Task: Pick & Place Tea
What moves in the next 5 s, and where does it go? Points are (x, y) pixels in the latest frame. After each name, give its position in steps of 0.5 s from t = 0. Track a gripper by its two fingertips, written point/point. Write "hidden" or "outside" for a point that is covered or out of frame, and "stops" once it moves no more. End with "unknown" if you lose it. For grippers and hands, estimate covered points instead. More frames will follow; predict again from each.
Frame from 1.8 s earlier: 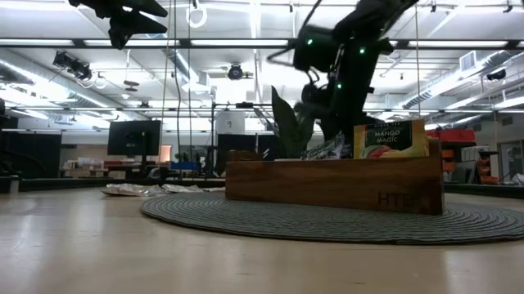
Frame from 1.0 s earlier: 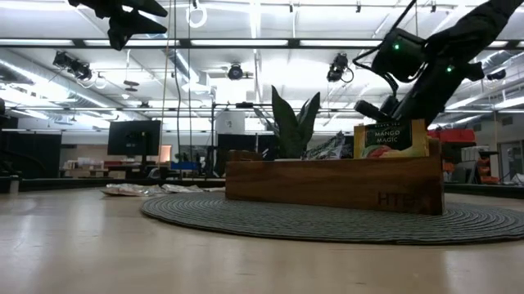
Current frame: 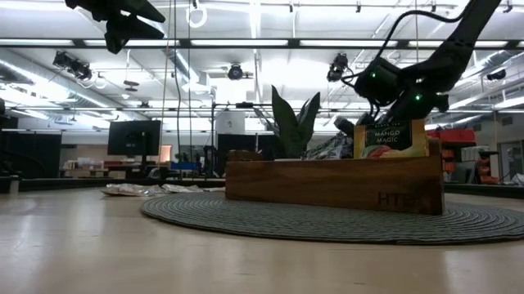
purple blackcurrant tea packet: hidden hidden hidden hidden hidden hidden (337, 124) (318, 78) (305, 41) (302, 34) (291, 44)
robot's left gripper: (163, 37)/(164, 22) (162, 40)/(163, 24) (162, 40)/(163, 25) (161, 41)/(163, 26) (158, 47)/(160, 31) (158, 48)/(161, 34) (160, 52)/(165, 36) (191, 48)/(198, 28) (235, 46)/(241, 27) (263, 48)/(267, 29) (260, 55)/(266, 35)
robot's right gripper: (340, 176)/(354, 186) (357, 187)/(369, 190) (355, 170)/(361, 171) (363, 183)/(368, 183) (364, 203)/(367, 201) (368, 200)/(368, 200) (361, 155)/(361, 155) (319, 77)/(319, 77) (312, 26)/(312, 26) (316, 44)/(316, 44) (303, 60)/(303, 60)

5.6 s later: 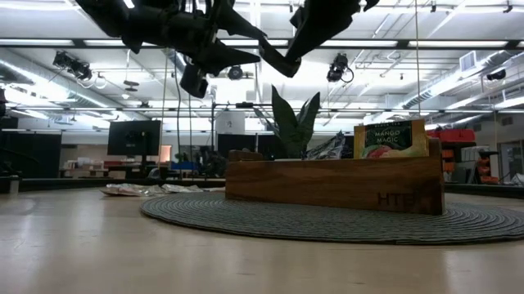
purple blackcurrant tea packet: (278, 57) (275, 52) (272, 47) hidden hidden hidden hidden hidden hidden (315, 104) (329, 129)
robot's left gripper: (258, 58)/(264, 38) (257, 59)/(262, 41) (260, 50)/(260, 49) (262, 36)/(262, 35) (267, 0)/outside outside (263, 9)/outside (252, 32)/(249, 8) (217, 53)/(219, 44) (191, 42)/(193, 34) (187, 45)/(188, 37)
robot's right gripper: (288, 61)/(288, 61) (281, 56)/(281, 56) (289, 59)/(289, 59) (303, 14)/(305, 25) outside outside outside (314, 20)/(314, 20) (320, 53)/(320, 53) (314, 99)/(314, 99) (331, 127)/(331, 127)

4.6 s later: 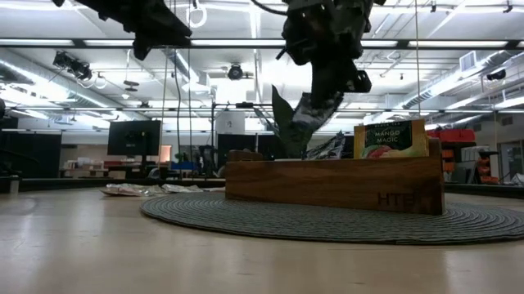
purple blackcurrant tea packet: (318, 111) (332, 133) (325, 142) (324, 146) (322, 150) (319, 152) stops
robot's left gripper: (189, 44)/(190, 36) (187, 45)/(188, 37) (187, 46)/(188, 38) (185, 48)/(187, 41) (185, 49)/(186, 41) (185, 69)/(187, 62) (188, 122)/(196, 107) (199, 163)/(210, 152) (207, 182)/(219, 174) (204, 186)/(215, 183) (202, 194)/(206, 193)
robot's right gripper: (315, 106)/(315, 106) (329, 127)/(329, 127) (325, 132)/(325, 132) (324, 146)/(324, 146) (317, 130)/(323, 137) (294, 95)/(304, 105) (283, 75)/(295, 88) (278, 62)/(291, 78) (281, 62)/(293, 78) (284, 65)/(297, 80) (290, 69)/(303, 84)

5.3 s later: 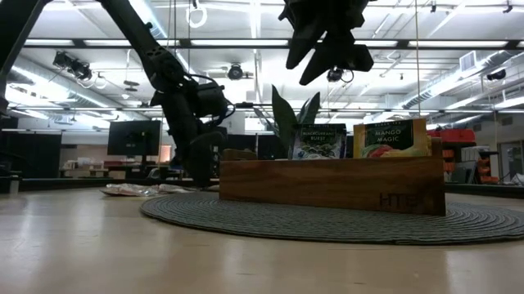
beige tea packet: (217, 188) (217, 151) (217, 115) (223, 82) (231, 60) hidden hidden hidden hidden hidden hidden
robot's left gripper: (207, 188)/(207, 188) (211, 163)/(211, 163) (211, 117)/(211, 117) (214, 81)/(214, 81) (224, 55)/(224, 55) (227, 46)/(227, 45) (224, 40)/(225, 25) (231, 8)/outside outside outside (213, 2)/(213, 1)
robot's right gripper: (290, 69)/(302, 84) (284, 71)/(297, 85) (255, 57)/(267, 73) (242, 42)/(251, 60) (241, 41)/(250, 58) (244, 45)/(244, 46) (267, 18)/(267, 18) outside outside outside outside

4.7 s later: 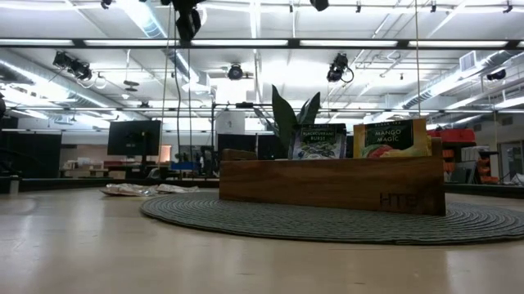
beige tea packet: hidden hidden hidden hidden (258, 19) (276, 51) (270, 94) (266, 137) (273, 152) (273, 160) (272, 156)
robot's left gripper: outside (211, 0)/outside (213, 6)/(212, 4) (214, 6)/(213, 1) (210, 5)/outside (213, 4)/outside (176, 35)/(175, 31) (171, 37)/(170, 34) stops
robot's right gripper: outside outside outside outside (274, 2)/(274, 2) (291, 30)/(291, 30) (273, 73)/(273, 73) (273, 119)/(273, 119) (276, 131)/(276, 131) (276, 139)/(276, 139) (276, 139)/(277, 140)

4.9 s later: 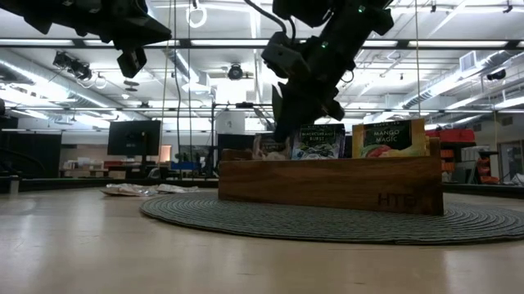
silvery white tea packet: (178, 189) (178, 189) (178, 189) (178, 189) (178, 189) (178, 189) (178, 189) (182, 188) (190, 180) (206, 131) (228, 69)
robot's left gripper: (171, 38)/(170, 35) (171, 39)/(170, 35) (170, 40)/(170, 37) (163, 85)/(165, 70) (152, 154)/(161, 144) (173, 168)/(183, 160) (160, 188)/(172, 182) (164, 186)/(170, 184) (174, 181)/(174, 181) (190, 132)/(190, 132) (210, 75)/(210, 75)
robot's right gripper: (277, 140)/(277, 140) (277, 140)/(278, 141) (273, 133)/(285, 139) (272, 92)/(286, 104) (276, 75)/(287, 88) (278, 78)/(288, 90) (280, 80)/(291, 92) (281, 84)/(291, 95) (280, 84)/(291, 96) (258, 52)/(268, 68) (249, 28)/(257, 46)

